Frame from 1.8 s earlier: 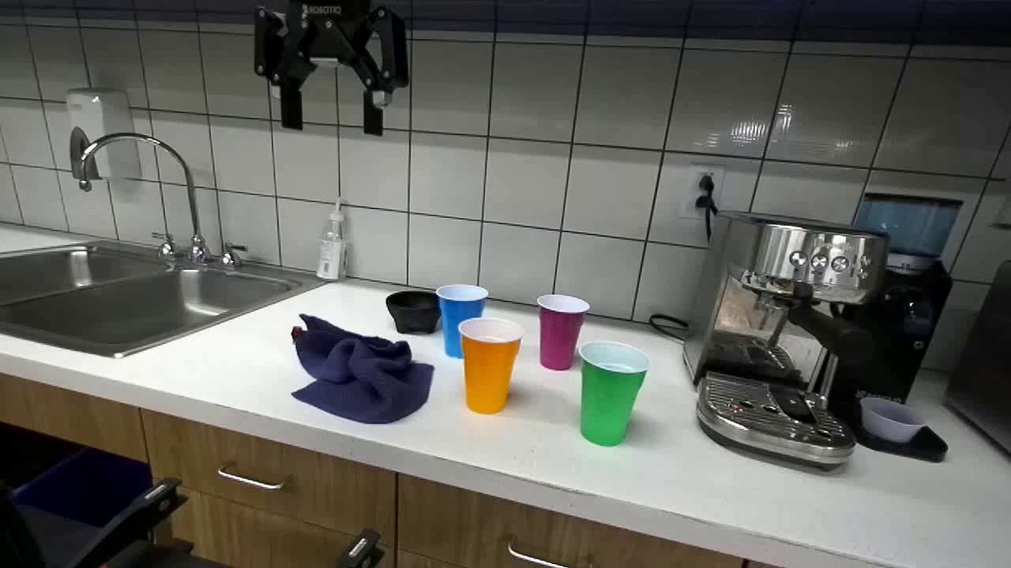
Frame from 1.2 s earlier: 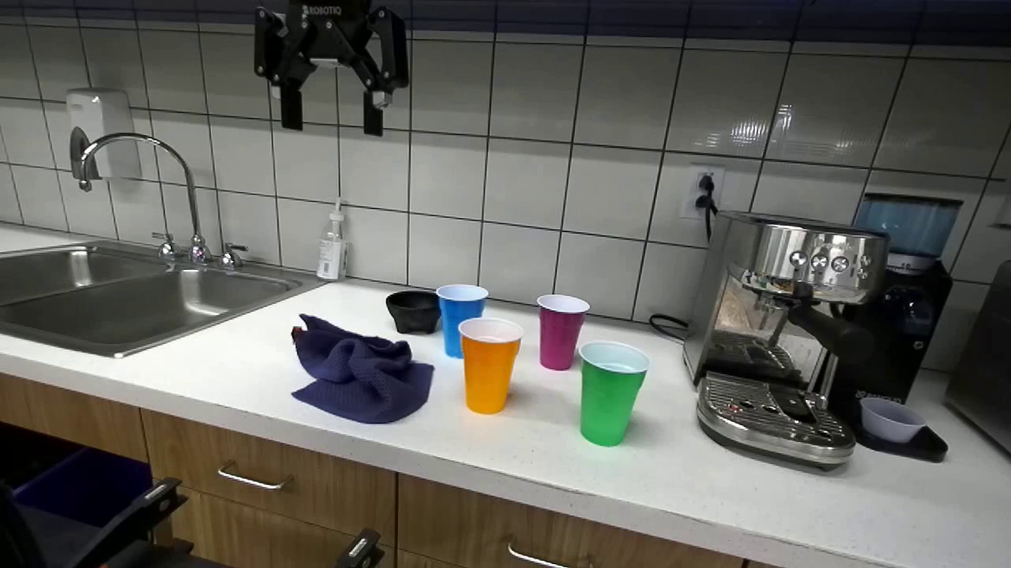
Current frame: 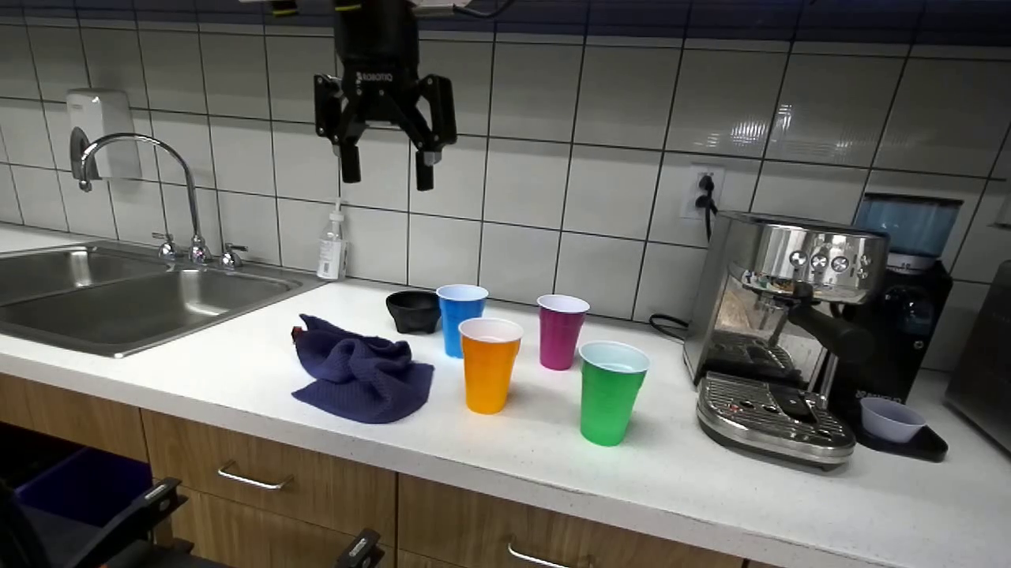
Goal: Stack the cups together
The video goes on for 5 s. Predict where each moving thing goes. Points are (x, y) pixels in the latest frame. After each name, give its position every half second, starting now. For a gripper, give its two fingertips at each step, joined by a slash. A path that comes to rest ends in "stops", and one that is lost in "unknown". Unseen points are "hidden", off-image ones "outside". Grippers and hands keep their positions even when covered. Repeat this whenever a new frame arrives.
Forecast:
gripper: (425, 189)/(354, 183) (477, 218)/(410, 211) (520, 257)/(458, 246) (566, 278)/(506, 266) (599, 300)/(540, 288) (611, 330)/(554, 317) (612, 351)/(557, 336) (613, 362)/(559, 346) (604, 368)/(571, 357) (594, 364)/(591, 363) (595, 352)/(593, 351)

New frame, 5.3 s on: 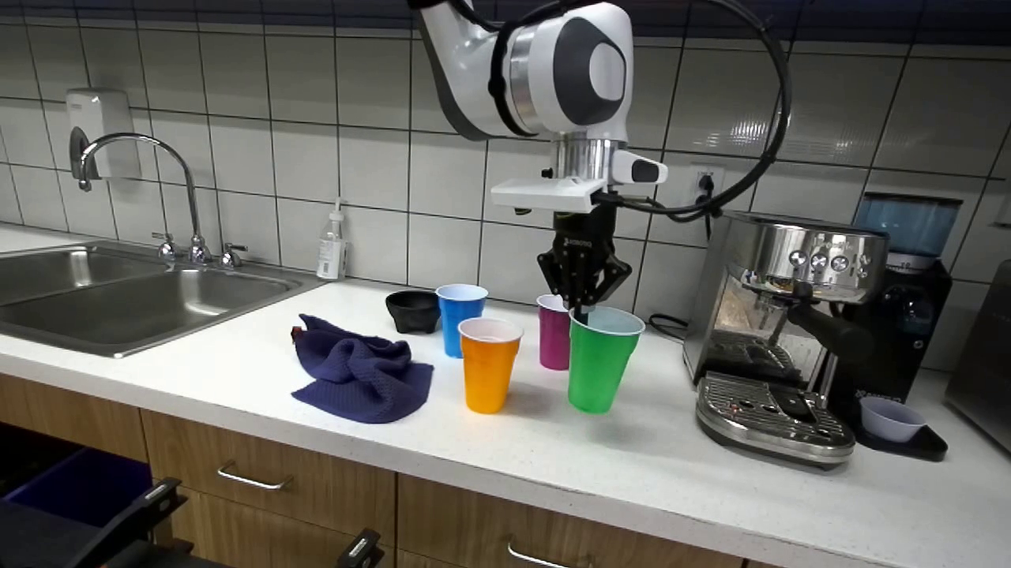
green plastic cup: (600, 358) (565, 312) (531, 275) (502, 267) (490, 277) (490, 287) (491, 304) (490, 341) (490, 358) stops
gripper: (580, 333)/(578, 332) (545, 285)/(543, 285) (509, 246)/(507, 245) (479, 241)/(477, 240) (469, 255)/(466, 255) (471, 262)/(469, 262) (473, 268)/(471, 268) (482, 271)/(463, 268) (495, 263)/(450, 255) stops

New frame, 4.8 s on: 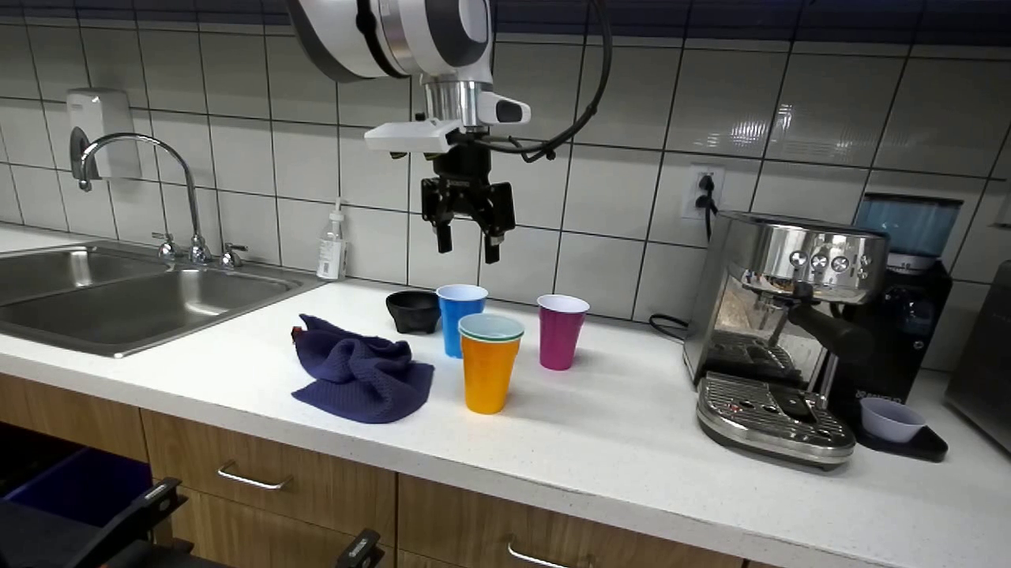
blue plastic cup: (461, 319) (461, 319) (461, 319) (461, 319) (461, 319) (461, 319) (461, 319) (467, 320) (470, 314) (472, 308) (474, 298)
gripper: (492, 262)/(446, 253) (493, 275)/(449, 266) (491, 282)/(450, 273) (502, 286)/(462, 278) (505, 295)/(468, 287) (503, 303)/(467, 295) (497, 312)/(472, 307) (489, 316)/(485, 315) (488, 308)/(486, 308) (492, 302)/(490, 302) (493, 285)/(491, 285)

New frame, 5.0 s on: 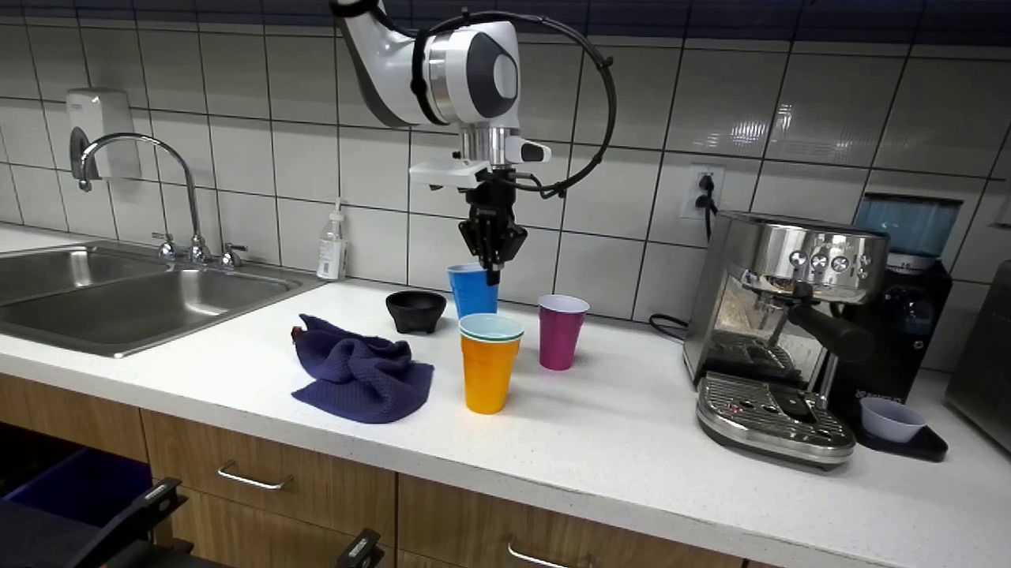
blue plastic cup: (474, 298) (470, 285) (459, 275) (450, 263) (456, 251) (469, 249) (483, 256) (490, 268) (491, 277) (492, 285) (489, 292)
gripper: (493, 285)/(491, 285) (490, 271)/(488, 271) (477, 263)/(475, 262) (467, 250)/(465, 249) (476, 235)/(474, 235) (493, 235)/(490, 234) (508, 242)/(505, 241) (514, 255)/(511, 254) (514, 263)/(511, 262) (518, 266)/(515, 266) (516, 276)/(513, 276)

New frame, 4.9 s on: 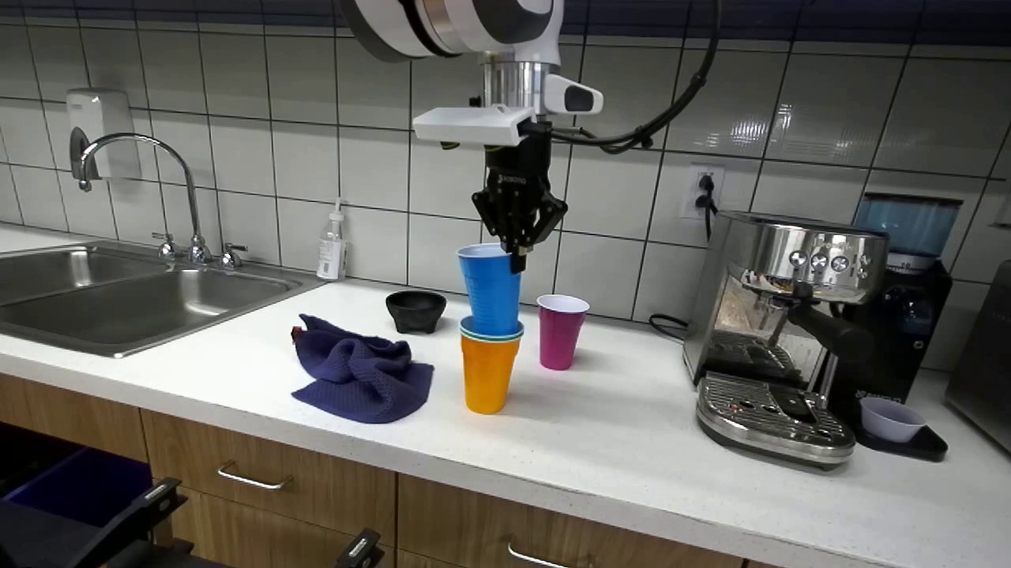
blue plastic cup: (491, 289) (485, 305) (490, 352) stops
gripper: (518, 272)/(515, 272) (513, 286)/(508, 285) (529, 290)/(492, 281) (545, 289)/(493, 275) (544, 294)/(498, 283) (552, 290)/(510, 282) (561, 294)/(521, 287) (561, 303)/(524, 296) (557, 318)/(531, 313) (548, 316)/(544, 315) (544, 309)/(542, 309)

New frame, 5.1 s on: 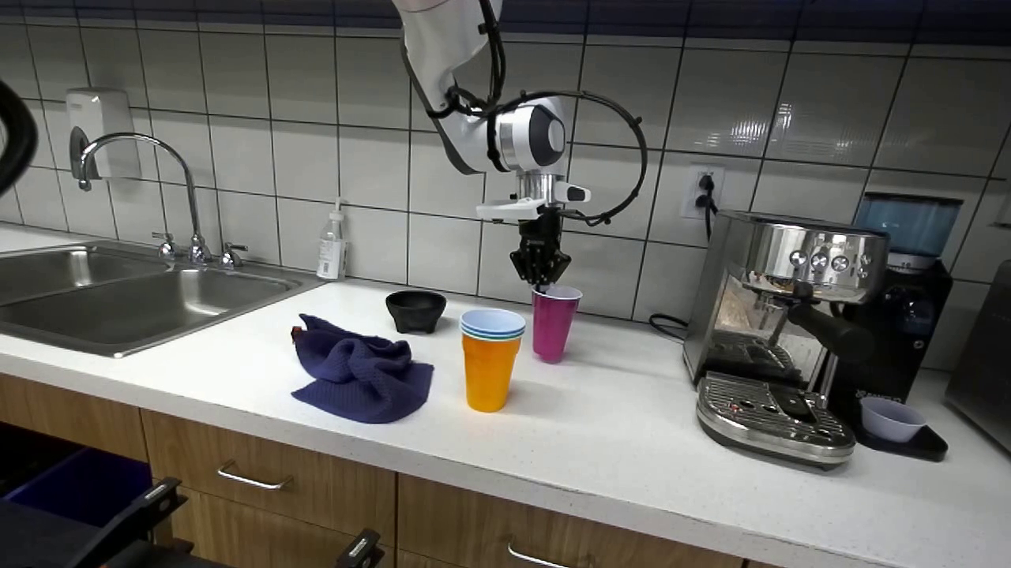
purple plastic cup: (553, 322) (525, 312) (490, 306) (455, 301) (430, 291) (431, 272) (438, 257) (461, 254) (481, 257) (487, 273) (489, 288)
gripper: (540, 306)/(538, 305) (512, 296)/(510, 296) (470, 292)/(468, 292) (430, 288)/(428, 288) (414, 278)/(412, 278) (410, 256)/(408, 256) (419, 235)/(417, 235) (445, 227)/(443, 227) (462, 238)/(460, 238) (467, 253)/(465, 252) (467, 268)/(465, 268)

